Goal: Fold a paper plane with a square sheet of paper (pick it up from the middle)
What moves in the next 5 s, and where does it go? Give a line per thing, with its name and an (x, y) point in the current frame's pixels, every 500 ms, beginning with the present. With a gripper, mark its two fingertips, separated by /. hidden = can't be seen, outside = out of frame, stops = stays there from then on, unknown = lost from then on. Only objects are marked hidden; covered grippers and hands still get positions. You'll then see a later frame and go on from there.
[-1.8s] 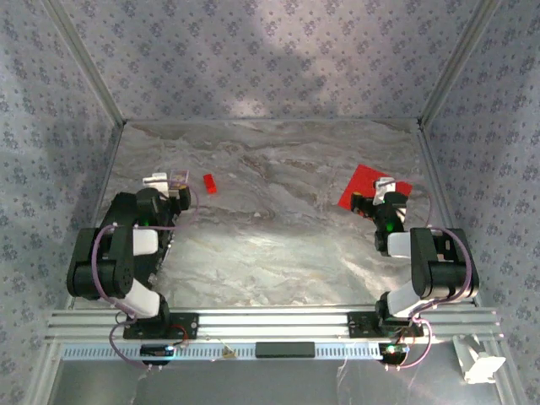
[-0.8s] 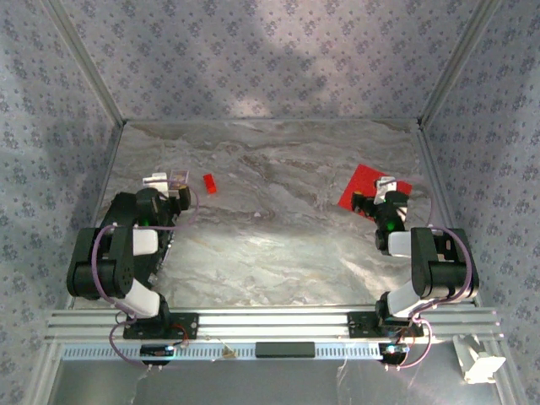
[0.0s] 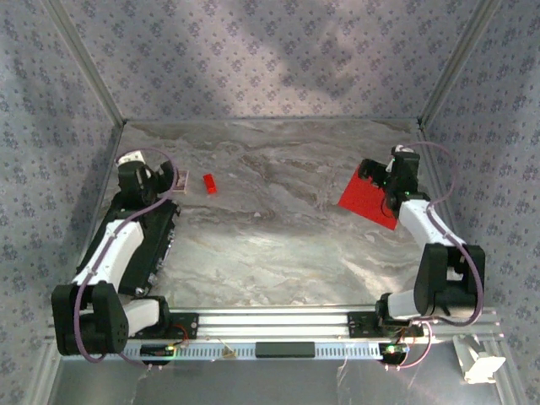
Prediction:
red square paper sheet: (375, 196) (375, 196) (361, 197) (322, 208) (298, 217) (291, 221) (283, 225) (276, 230) stops
robot's left gripper: (139, 178)/(167, 166) (192, 188)/(216, 181) (216, 200)/(241, 196) (209, 209)/(235, 204) (224, 211)/(250, 208) (234, 213)/(262, 212) (231, 194)/(261, 191) (223, 205)/(253, 202) (241, 218)/(268, 215) (261, 228)/(288, 225) (260, 231)/(288, 228)
robot's right gripper: (367, 166)/(394, 176) (361, 181)/(382, 198) (350, 187)/(370, 202) (298, 207)/(320, 214) (288, 215)/(312, 220) (287, 217)/(309, 222) (274, 222)/(295, 227) (268, 227)/(290, 231) (298, 215)/(323, 222) (317, 211)/(340, 223) (313, 217)/(335, 229)

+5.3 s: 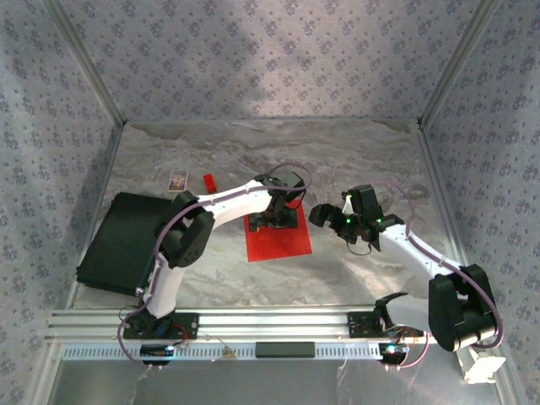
red square paper sheet: (277, 230) (277, 230) (277, 230) (277, 230) (276, 230) (276, 230) (277, 229) (279, 229) (285, 224) (293, 219) (300, 219)
robot's left gripper: (259, 229)/(287, 227) (261, 228)/(288, 226) (261, 230)/(289, 229) (261, 231)/(288, 230) (262, 231)/(289, 230) (264, 231)/(287, 230) (267, 231)/(285, 231) (271, 230)/(286, 229) (275, 226)/(290, 225) (282, 218)/(294, 215) (292, 218)/(300, 213)
robot's right gripper: (312, 218)/(334, 230) (313, 220)/(335, 232) (313, 220)/(335, 232) (313, 221)/(335, 233) (316, 218)/(338, 229) (317, 217)/(340, 230) (318, 217)/(341, 230) (319, 217)/(342, 230) (322, 216)/(344, 230) (330, 210)/(352, 226) (337, 209)/(354, 225)

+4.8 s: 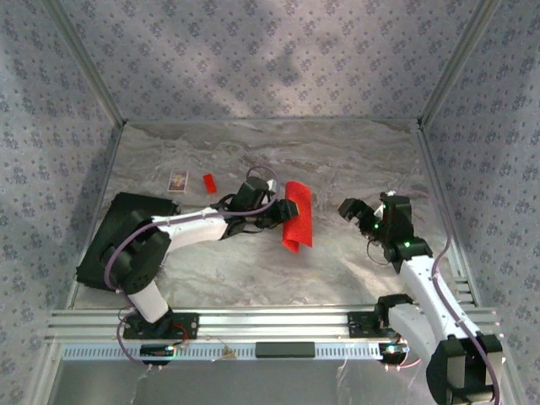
red square paper sheet: (297, 216) (305, 222) (304, 226) (301, 228) (297, 231) (293, 232) stops
robot's left gripper: (289, 217)/(298, 212) (297, 223)/(305, 218) (294, 226)/(302, 221) (288, 233)/(297, 227) (284, 232)/(299, 228) (275, 233)/(289, 231) stops
robot's right gripper: (343, 206)/(362, 223) (328, 211)/(343, 226) (320, 214)/(336, 227) (318, 217)/(335, 231) (314, 218)/(332, 231) (309, 223)/(328, 235) (309, 225)/(328, 237) (308, 227)/(327, 239) (310, 229)/(320, 236) (300, 237)/(301, 238) (299, 241)/(299, 241)

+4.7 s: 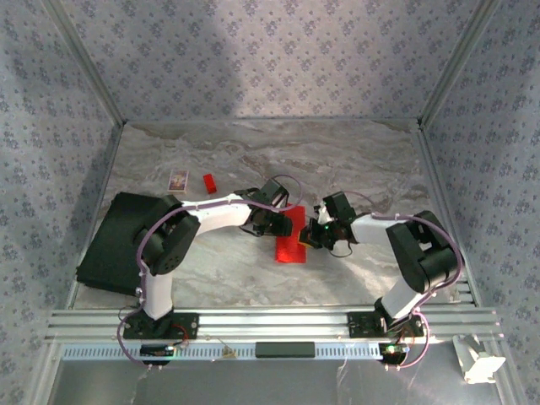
robot's right gripper: (299, 241)/(299, 241) (298, 245)/(298, 245) (298, 246)/(298, 246) (297, 244)/(300, 246) (321, 226)/(327, 229) (323, 232)/(329, 237) (322, 234)/(328, 239) (321, 236)/(326, 240) (318, 239)/(324, 243) stops

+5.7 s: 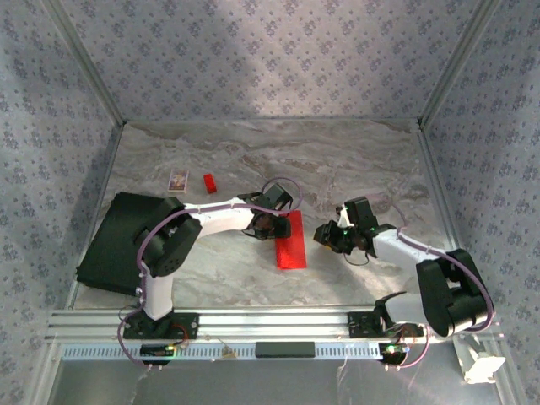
robot's left gripper: (273, 235)/(284, 234) (273, 235)/(285, 235) (274, 235)/(285, 235) (273, 236)/(285, 235) (273, 236)/(285, 236) (273, 236)/(285, 236) (273, 235)/(285, 235) (270, 221)/(280, 219) (284, 225)/(284, 225) (282, 231)/(282, 231) (280, 232)/(280, 232)
robot's right gripper: (314, 238)/(320, 242) (313, 238)/(319, 241) (313, 238)/(318, 241) (311, 240)/(315, 243) (309, 241)/(313, 243) (297, 237)/(297, 237) stops

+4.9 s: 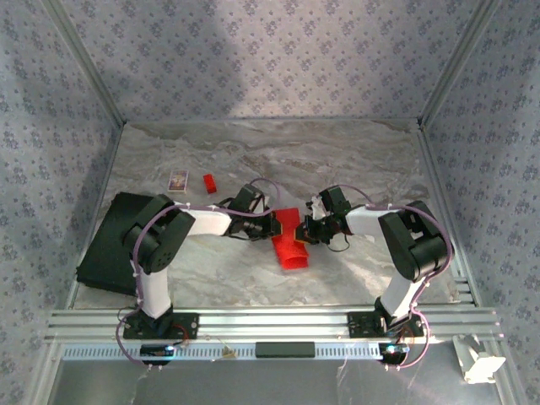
robot's left gripper: (281, 233)/(281, 233) (279, 222)/(279, 222) (278, 222)/(278, 222) (278, 219)/(278, 219) (272, 211)/(272, 211) (266, 204)/(266, 203) (284, 228)/(284, 228) (280, 241)/(280, 241) (279, 239)/(279, 239) (280, 249)/(280, 249) (278, 248)/(278, 248)

